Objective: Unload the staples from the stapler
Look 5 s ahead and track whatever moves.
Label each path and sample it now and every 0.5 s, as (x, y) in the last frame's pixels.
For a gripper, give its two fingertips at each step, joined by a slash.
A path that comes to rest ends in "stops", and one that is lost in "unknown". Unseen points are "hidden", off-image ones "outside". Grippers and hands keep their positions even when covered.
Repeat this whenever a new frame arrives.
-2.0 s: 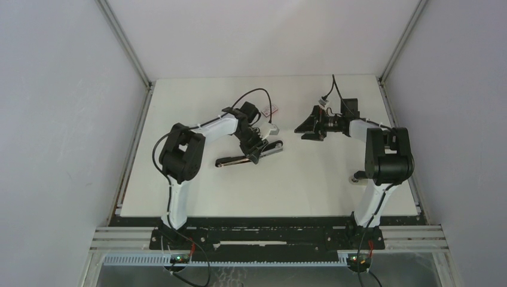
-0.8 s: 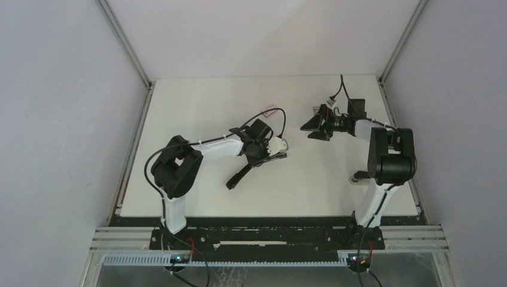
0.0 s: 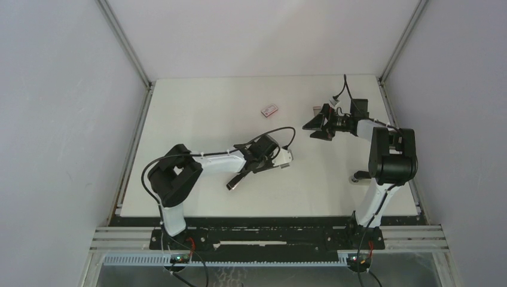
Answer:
black stapler: (254, 168) (254, 167) (252, 168) (248, 166) (245, 163) (241, 161) (240, 162) (240, 163) (244, 163) stops
robot's left gripper: (259, 158)/(261, 166) (258, 157)/(260, 164) (255, 159)/(257, 165) (257, 168)/(260, 173) (256, 169)/(258, 172) (248, 164)/(251, 165) (247, 162)/(250, 163) (248, 165)/(250, 167) (251, 169)/(251, 171) stops
robot's right gripper: (304, 127)/(311, 135) (305, 127)/(311, 135) (305, 127)/(311, 135) (304, 127)/(311, 135) (303, 128)/(309, 135) (303, 129)/(309, 135) (302, 129)/(309, 135) (290, 138)/(296, 140) (284, 144)/(286, 145) (277, 150)/(278, 151) (276, 153)/(276, 153)

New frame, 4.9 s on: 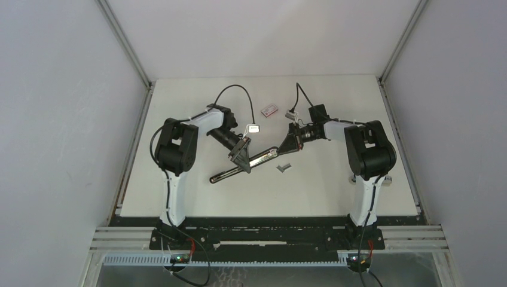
black stapler: (245, 165) (245, 165) (246, 167) (246, 169) (248, 167) (250, 165) (252, 163) (252, 163) (251, 163) (244, 160) (223, 148)
robot's left gripper: (251, 171)/(251, 172) (251, 171)/(251, 172) (249, 165)/(249, 168) (241, 150)/(249, 157) (245, 154)/(254, 166) (250, 154)/(258, 167) (253, 157)/(258, 166) (255, 159)/(259, 166) (256, 162)/(258, 165) (249, 157)/(251, 160) (225, 143)/(228, 146)
robot's right gripper: (276, 153)/(276, 153) (274, 153)/(274, 153) (274, 154)/(274, 154) (276, 154)/(276, 154) (282, 151)/(282, 152) (283, 151)/(283, 151) (283, 151)/(283, 151) (283, 151)/(283, 152) (283, 151)/(285, 153) (292, 145)/(295, 149) (294, 143)/(297, 148)

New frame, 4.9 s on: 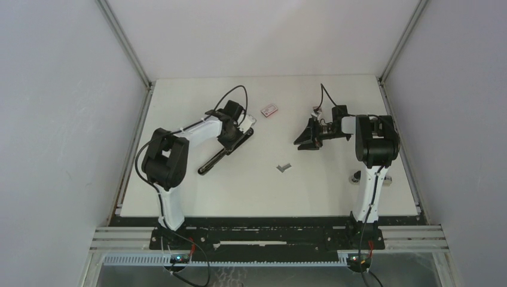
black stapler: (226, 151) (209, 132) (197, 125) (193, 123) stops
beige and black stapler: (371, 178) (371, 178) (371, 178) (371, 178) (371, 178) (371, 178) (371, 178) (371, 178) (370, 178) (368, 176) (359, 171)
robot's left gripper: (228, 147)/(231, 149) (210, 127)/(213, 129) (195, 122)/(198, 124) (189, 118)/(196, 124) (187, 112)/(200, 123) (193, 107)/(209, 120) (199, 136)/(214, 149) (203, 145)/(217, 158) (205, 145)/(218, 157) stops
robot's right gripper: (294, 143)/(297, 148) (294, 143)/(297, 148) (294, 143)/(297, 148) (293, 143)/(297, 148) (294, 137)/(300, 142) (310, 124)/(319, 126) (341, 144)/(357, 136) (366, 165)/(378, 147) (372, 179)/(379, 161) (371, 181)/(374, 170) (362, 174)/(363, 169)

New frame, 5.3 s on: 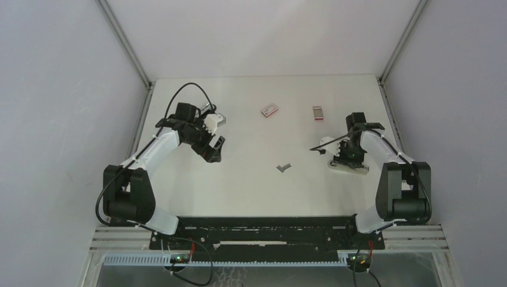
beige and black stapler: (349, 166) (328, 139) (302, 135) (276, 132) (266, 133) stops
robot's left gripper: (207, 148)/(221, 160) (208, 148)/(221, 160) (216, 137)/(229, 146) (239, 125)/(249, 126) (247, 127)/(254, 127) (248, 130)/(254, 129) (247, 129)/(252, 127) (247, 127)/(252, 126) (244, 124)/(250, 124) (250, 129)/(255, 128) (251, 130)/(256, 129)
robot's right gripper: (351, 167)/(352, 162) (330, 139)/(331, 134) (304, 132)/(305, 127) (279, 131)/(281, 126) (266, 138)/(268, 133) stops

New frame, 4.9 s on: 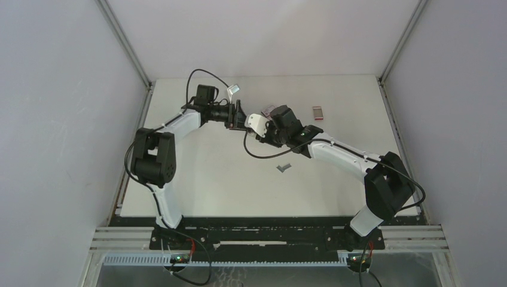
beige and black stapler: (265, 135) (266, 135) (265, 135) (264, 136) (264, 136) (262, 136) (258, 135) (256, 133) (254, 132) (254, 130) (254, 127)
robot's right gripper: (267, 138)/(268, 133) (267, 137)/(269, 132) (265, 138)/(267, 133) (265, 137)/(267, 132) (264, 138)/(266, 132) (264, 138)/(266, 133) (257, 137)/(264, 121) (249, 136)/(257, 119) (251, 132)/(261, 117) (255, 129)/(264, 114) (258, 125)/(267, 112)

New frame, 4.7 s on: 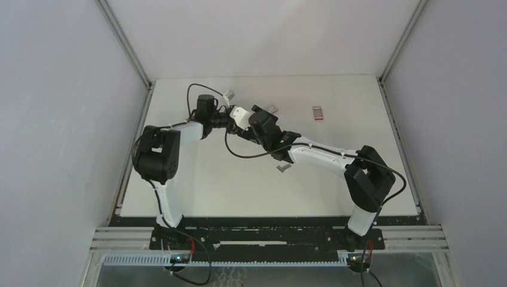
beige and black stapler: (253, 129) (255, 125) (259, 122) (276, 124) (280, 125) (275, 139) (280, 145) (286, 133) (288, 135) stops
robot's left gripper: (254, 130)/(255, 129) (248, 125)/(249, 124) (248, 124)/(249, 123) (251, 123)/(251, 122) (251, 119)/(251, 118) (250, 134)/(250, 133) (253, 139)/(254, 139) (258, 124)/(258, 124) stops
robot's right gripper: (256, 127)/(265, 114) (268, 117)/(279, 105) (288, 110)/(300, 101) (290, 112)/(303, 102) (283, 123)/(294, 107) (281, 136)/(287, 119) (282, 148)/(284, 133) (282, 149)/(282, 134) (283, 149)/(280, 137) (281, 146)/(280, 136) (279, 145)/(278, 140)

